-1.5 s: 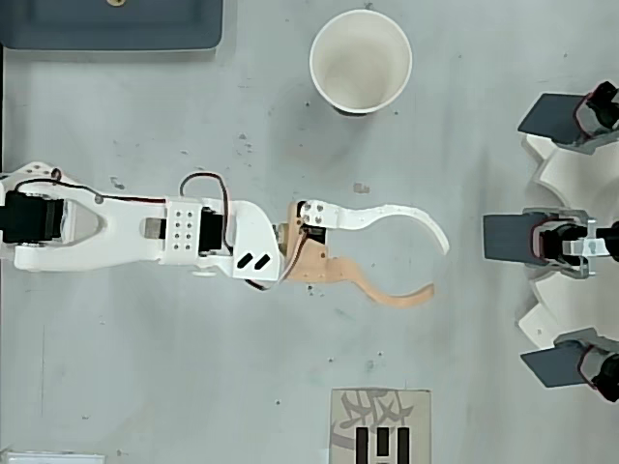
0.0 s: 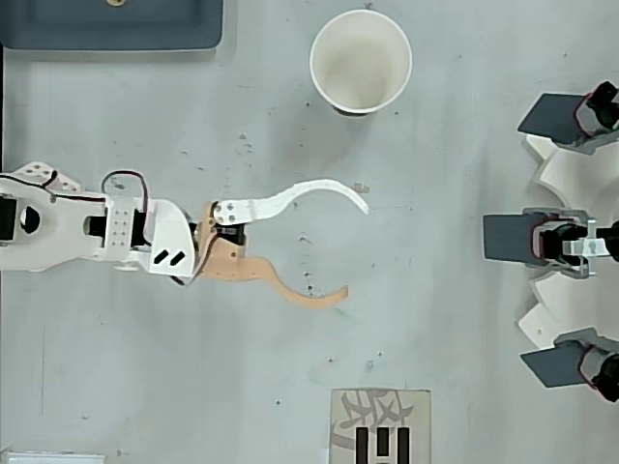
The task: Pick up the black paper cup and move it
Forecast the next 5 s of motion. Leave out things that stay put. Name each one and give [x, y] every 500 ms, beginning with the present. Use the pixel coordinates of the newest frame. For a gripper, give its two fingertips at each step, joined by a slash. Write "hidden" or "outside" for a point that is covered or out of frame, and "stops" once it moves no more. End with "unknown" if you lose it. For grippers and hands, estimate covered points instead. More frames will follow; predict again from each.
paper cup with white interior: [360, 64] [360, 64] [360, 64] [360, 64] [360, 64] [360, 64] [360, 64] [360, 64] [360, 64] [362, 73] [364, 80]
gripper: [325, 256]/[328, 225] [294, 252]/[298, 203] [279, 217]/[275, 145] [286, 171]/[271, 95] [319, 145]/[300, 70] [344, 115]/[320, 42] [362, 96]/[335, 25] [368, 86]/[342, 19] [371, 83]/[354, 41] [371, 83]/[362, 61] [370, 83]/[365, 70]

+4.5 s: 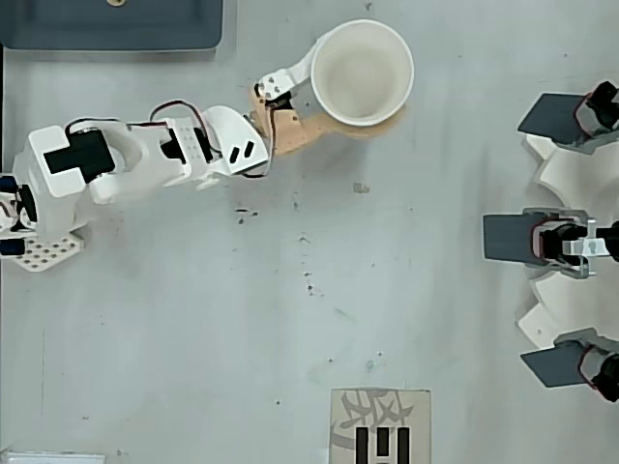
paper cup with white interior: [362, 73] [364, 80] [351, 91] [321, 125] [294, 157] [286, 193] [305, 217] [341, 235] [370, 246] [389, 247] [408, 248]
gripper: [371, 83]/[362, 61] [370, 83]/[365, 70] [360, 94]/[355, 81] [332, 129]/[328, 114] [304, 158]/[301, 143] [294, 194]/[292, 179] [297, 231]/[297, 217] [339, 245]/[340, 231] [380, 248]/[381, 233] [405, 249]/[406, 235] [412, 250]/[413, 235]

